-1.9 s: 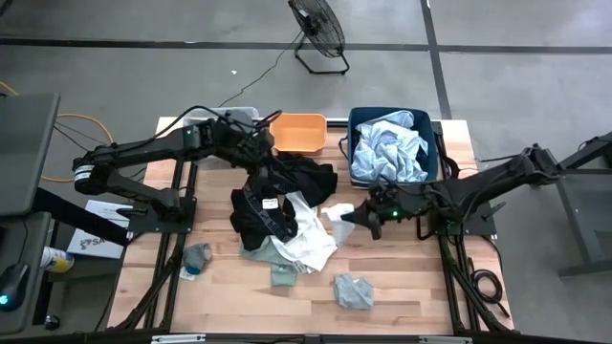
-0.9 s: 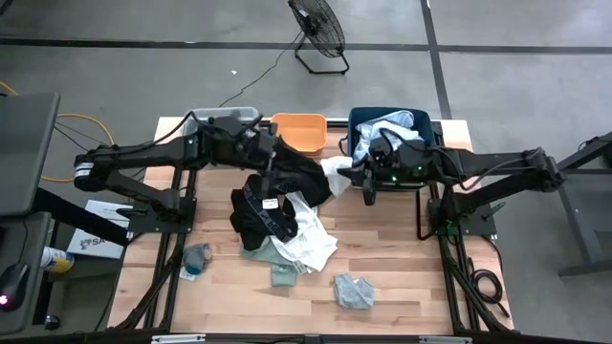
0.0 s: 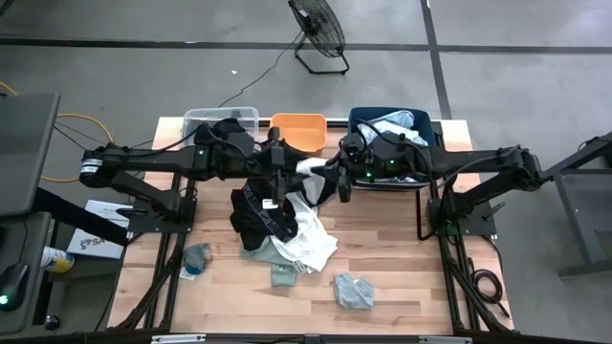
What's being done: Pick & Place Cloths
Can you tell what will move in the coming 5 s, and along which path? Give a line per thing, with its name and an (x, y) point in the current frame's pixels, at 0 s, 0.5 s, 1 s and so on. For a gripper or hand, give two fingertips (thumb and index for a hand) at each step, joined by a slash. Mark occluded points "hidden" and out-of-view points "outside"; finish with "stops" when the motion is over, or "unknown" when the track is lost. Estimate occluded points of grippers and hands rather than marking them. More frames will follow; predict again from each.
white sock: (313, 178) (311, 178) (310, 176) (310, 173) (300, 145) (300, 130) (298, 127) (295, 131) (295, 134) stops
robot's left gripper: (310, 156)/(311, 176) (318, 165)/(318, 182) (318, 174)/(318, 175) (315, 167)/(315, 167) (298, 134)/(298, 134) (298, 122)/(298, 122) (300, 119)/(300, 119) (293, 128)/(293, 128) (291, 134)/(292, 134) (294, 123)/(302, 127) (298, 129)/(308, 134)
robot's right gripper: (313, 168)/(313, 168) (311, 169)/(311, 169) (311, 169)/(311, 169) (322, 179)/(322, 168) (344, 161)/(347, 148) (345, 162)/(350, 150) stops

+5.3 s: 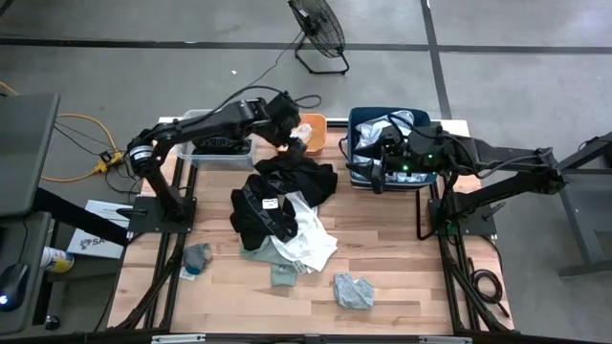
black underwear with white label: (261, 214) (261, 214) (261, 214) (261, 214) (262, 214) (262, 214) (263, 214) (265, 209) (268, 204) (250, 156) (226, 105)
robot's left gripper: (292, 141)/(300, 149) (269, 172)/(273, 185) (253, 199)/(248, 212) (255, 204)/(250, 216) (264, 202)/(257, 213) (265, 202)/(259, 213) (261, 206)/(261, 207) (262, 203)/(262, 203) (270, 182)/(270, 182) (261, 124)/(261, 124) (216, 73)/(216, 73)
robot's right gripper: (347, 165)/(352, 153) (349, 168)/(355, 157) (353, 178)/(358, 165) (376, 202)/(378, 190) (386, 221)/(386, 208) (398, 213)/(397, 205) stops

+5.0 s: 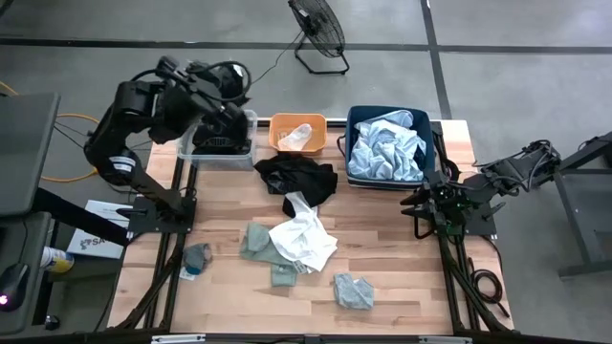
black underwear with white label: (226, 105) (225, 113) (233, 119) (233, 126) (232, 129) (232, 129) (232, 129) (232, 129) (232, 130) (228, 132) (221, 135)
robot's left gripper: (216, 73)/(216, 73) (204, 68)/(204, 68) (215, 99)/(215, 99) (205, 131)/(205, 131) (202, 150)/(202, 150) (201, 141)/(210, 145) (221, 123)/(234, 131) (233, 122)/(244, 132) (227, 124)/(237, 133) (222, 135)/(222, 135) (197, 137)/(197, 137)

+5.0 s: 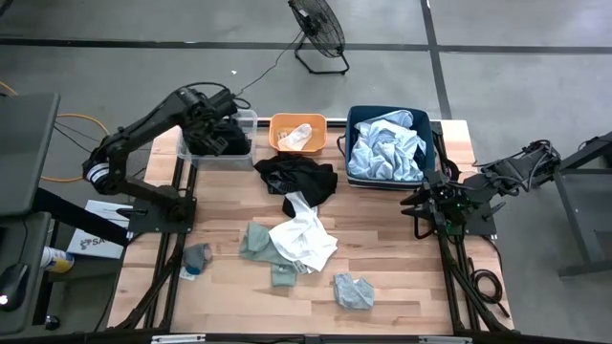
robot's left gripper: (197, 137)/(197, 137) (212, 150)/(212, 150) (216, 147)/(216, 147) (216, 146)/(220, 147) (214, 140)/(226, 142) (228, 129)/(237, 134) (251, 143)/(258, 150) (260, 162)/(267, 171) (287, 178)/(294, 186) (291, 180)/(298, 188) (288, 167)/(305, 180)

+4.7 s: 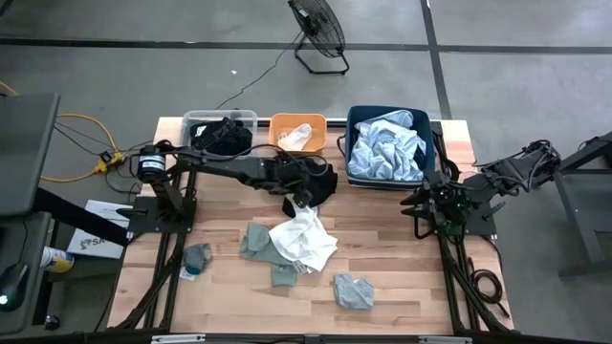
plain black cloth: (295, 176) (295, 176) (295, 175) (295, 171) (293, 161) (269, 145) (235, 136) (223, 136) (224, 138) stops
robot's left gripper: (294, 180)/(305, 190) (285, 168)/(303, 179) (288, 173)/(298, 179) (297, 170)/(298, 171) (295, 156)/(296, 158) (265, 142)/(266, 144) (214, 131)/(215, 132) (214, 130)/(216, 131) (223, 136)/(225, 137) (228, 143)/(230, 143) (228, 151)/(230, 152)

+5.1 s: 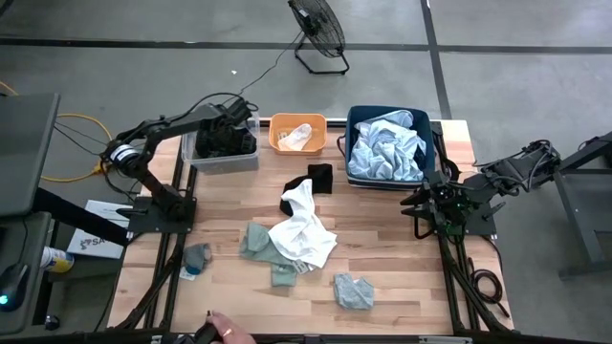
large white cloth: (303, 231) (303, 231) (303, 231) (303, 231) (303, 231) (303, 231) (303, 231) (304, 230) (304, 222) (295, 193) (286, 165)
human hand: (211, 342)/(208, 318) (184, 341)/(192, 328) outside outside outside outside outside outside outside outside outside
robot's left gripper: (227, 153)/(229, 153) (221, 139)/(231, 142) (215, 125)/(235, 131) (245, 139)/(259, 154) (275, 179)/(280, 199) (302, 208)/(299, 230) (306, 215)/(303, 235) (303, 219)/(302, 228) (307, 214)/(307, 216) (304, 194)/(304, 196) (276, 153)/(277, 154)

